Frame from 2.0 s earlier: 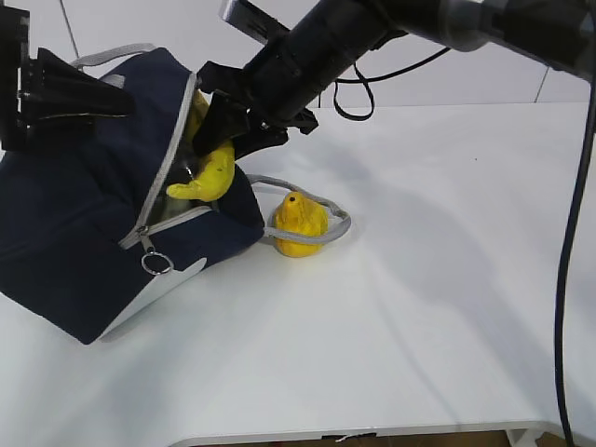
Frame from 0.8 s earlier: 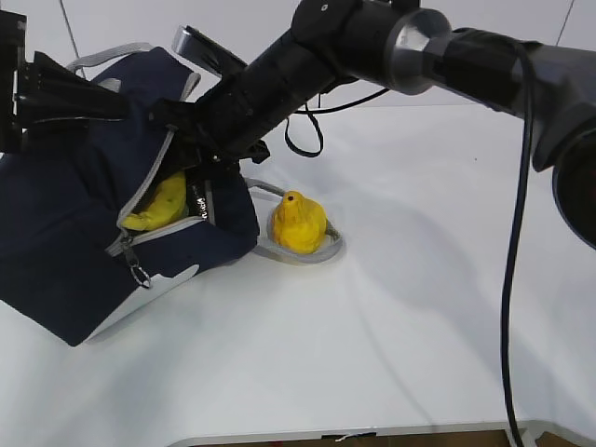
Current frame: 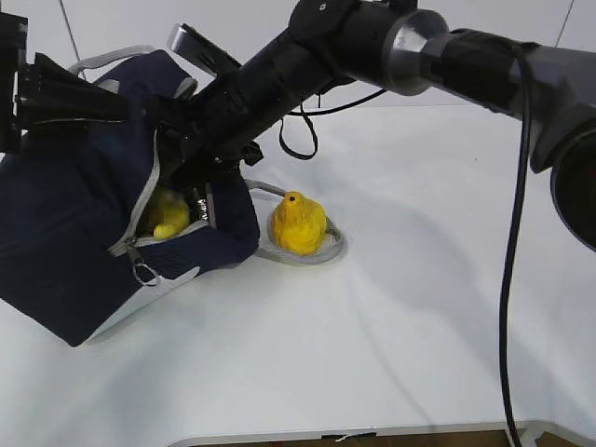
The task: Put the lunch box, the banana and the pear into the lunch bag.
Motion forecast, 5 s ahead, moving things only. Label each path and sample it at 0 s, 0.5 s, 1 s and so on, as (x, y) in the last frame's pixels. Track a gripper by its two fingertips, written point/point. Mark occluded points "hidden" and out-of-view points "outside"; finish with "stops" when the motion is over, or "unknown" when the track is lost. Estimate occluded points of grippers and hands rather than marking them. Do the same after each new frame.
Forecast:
navy lunch bag: (107, 197) (107, 199) (107, 200) (107, 202) (106, 204) (106, 209) stops
yellow banana: (165, 212) (165, 214) (165, 216) (163, 219) (162, 222) (159, 225) stops
pale green lunch box: (158, 214) (158, 214) (158, 215) (157, 217) (156, 219) (155, 222) stops
robot's left gripper: (125, 117)/(125, 116) (124, 123)/(125, 122) (124, 127)/(124, 126) (123, 130)/(123, 129) (121, 137)/(122, 136) (111, 169)/(112, 169) (107, 178)/(108, 177) stops
robot's right gripper: (132, 166)/(174, 178) (157, 157)/(195, 168) (221, 113)/(258, 114) (281, 64)/(325, 63) (309, 147)/(344, 140) (278, 165)/(311, 155) (280, 187)/(315, 171) (281, 213)/(314, 197) (279, 214)/(313, 198) (280, 213)/(305, 201) (287, 210)/(307, 200)

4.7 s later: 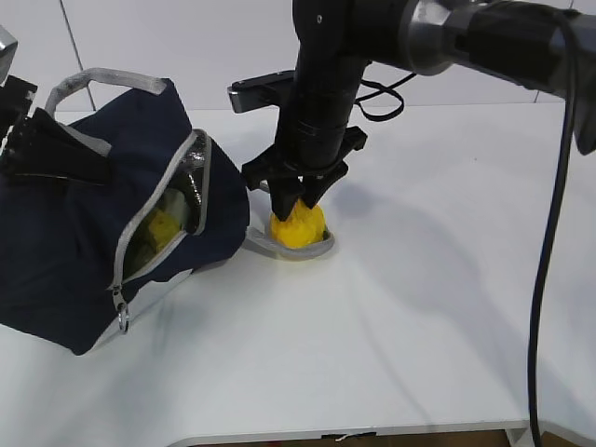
yellow banana: (157, 228) (159, 227) (161, 226) (163, 224) (163, 223) (163, 222) (166, 220) (166, 222) (166, 223) (166, 219) (167, 217)
yellow pear: (297, 223) (293, 206) (289, 178) (288, 117) (286, 96) (290, 123) (226, 156) (188, 172) (180, 181) (207, 205) (221, 216)
robot's left gripper: (106, 179)/(107, 178) (106, 179)/(107, 178) (112, 166)/(112, 165) (116, 152)/(117, 151) (119, 145)/(119, 144) (120, 144)/(120, 143) (123, 131)/(123, 130) stops
robot's right gripper: (282, 212)/(306, 201) (289, 206)/(307, 197) (282, 165)/(301, 157) (283, 87)/(304, 79) (282, 61)/(305, 55) (299, 92)/(319, 90) (241, 123)/(258, 129) (199, 138)/(214, 150) (179, 137)/(197, 151) (165, 142)/(200, 172) (158, 135)/(191, 167)

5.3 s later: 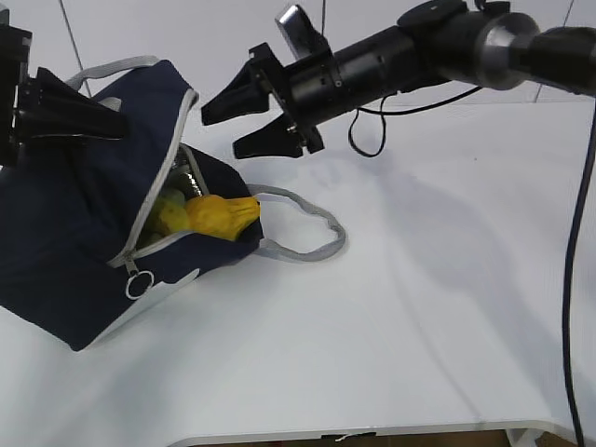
navy lunch bag: (108, 204) (108, 204) (108, 204) (108, 204) (109, 203) (115, 200) (121, 197) (174, 166) (227, 156) (257, 172) (259, 201)
yellow banana: (167, 217) (167, 217) (167, 217) (167, 217) (167, 216) (169, 213) (172, 210) (195, 193) (224, 209) (240, 237) (237, 253)
yellow pear: (221, 216) (221, 216) (221, 216) (221, 216) (222, 215) (224, 208) (226, 202) (244, 156) (276, 152) (301, 173) (307, 194)
robot's left gripper: (122, 134)/(123, 133) (122, 134)/(123, 133) (122, 134)/(123, 133) (122, 134)/(122, 133) (122, 134)/(122, 133) (122, 134)/(122, 133) (121, 135)/(122, 134) (123, 131)/(123, 130) (192, 120)/(192, 119) (190, 139)/(191, 138) (194, 161)/(194, 160)
robot's right gripper: (210, 116)/(237, 146) (266, 158)/(298, 168) (252, 162)/(281, 175) (243, 160)/(270, 169) (232, 164)/(258, 171) (228, 185)/(247, 191) (239, 183)/(242, 184) (279, 110)/(281, 110) (307, 44)/(310, 43) (334, 88)/(337, 88) (341, 120)/(344, 120)

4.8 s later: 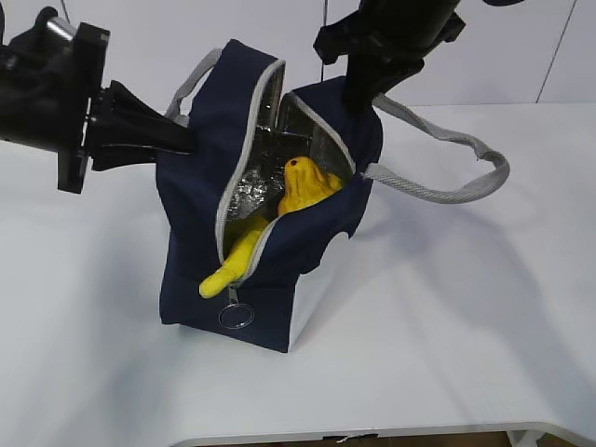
yellow banana: (237, 253) (238, 251) (241, 248) (241, 248) (241, 248) (241, 248) (245, 250) (249, 254) (250, 254) (244, 247) (236, 203)
yellow pear: (307, 191) (307, 200) stops
robot's left gripper: (192, 153)/(192, 151) (191, 166)/(196, 153) (132, 142)/(138, 109) (81, 153)/(89, 132) (36, 179)/(53, 166) (130, 261)/(149, 259) (192, 291)/(221, 289) (227, 299)/(253, 299) (230, 299)/(248, 299) (232, 306)/(236, 306) (229, 241)/(232, 241)
robot's right gripper: (352, 104)/(355, 103) (313, 101)/(330, 99) (296, 72)/(327, 70) outside outside (434, 30)/(473, 25) (443, 32)/(482, 25) (444, 32)/(483, 25) (444, 32)/(483, 25) (444, 32)/(483, 25) (450, 33)/(489, 24)

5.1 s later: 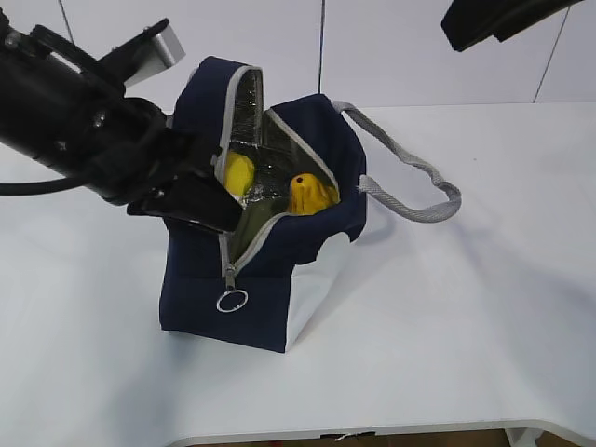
yellow banana: (234, 189) (249, 172) (265, 199) (261, 210) stops
robot's left gripper: (231, 223)/(234, 223) (254, 200)/(257, 200) (251, 219)/(274, 220) (231, 196)/(255, 196) (74, 259)/(92, 264) (49, 263)/(68, 269) stops
robot's right gripper: (450, 33)/(489, 24) (451, 33)/(490, 24) (451, 33)/(490, 24) (451, 33)/(490, 24) (445, 29)/(484, 23) outside (525, 126)/(565, 119) (447, 262)/(476, 235) (404, 304)/(427, 261) (364, 379)/(378, 327) (316, 369)/(337, 339)

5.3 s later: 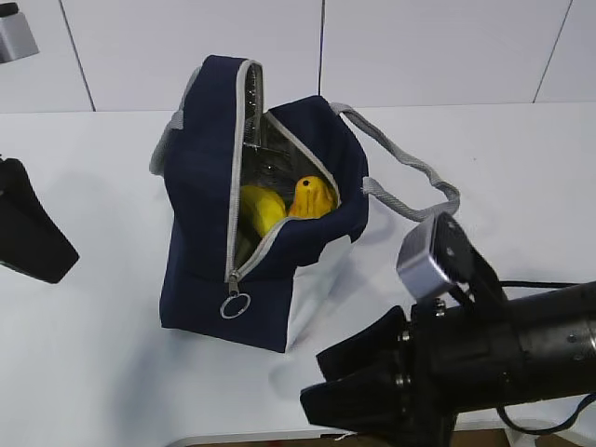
navy lunch bag: (259, 204) (259, 204) (258, 204) (248, 200) (237, 196) (237, 193) (236, 192) (238, 192) (238, 194) (238, 198) (240, 205)
yellow banana: (260, 212) (260, 212) (259, 210) (247, 205) (235, 202) (233, 199) (232, 198) (234, 199) stops
yellow pear: (311, 204) (311, 204) (313, 200) (303, 194) (290, 189) (292, 186) hidden (294, 185) stops
robot's left gripper: (45, 263)/(63, 270) (53, 250)/(71, 257) (48, 247)/(67, 254) (52, 240)/(71, 248) (52, 240)/(71, 247) (52, 240)/(71, 247) (84, 191)/(103, 192) (126, 94)/(144, 88) (214, 91)/(232, 79) (252, 100)/(268, 88) (271, 118)/(293, 99)
robot's right gripper: (304, 406)/(320, 367) (269, 385)/(280, 346) (253, 344)/(265, 310) (226, 339)/(238, 307) (202, 360)/(216, 328) (221, 318)/(240, 289) (226, 287)/(245, 255) (276, 294)/(284, 271) (379, 308)/(389, 288) (420, 299)/(431, 279) (426, 296)/(437, 277)

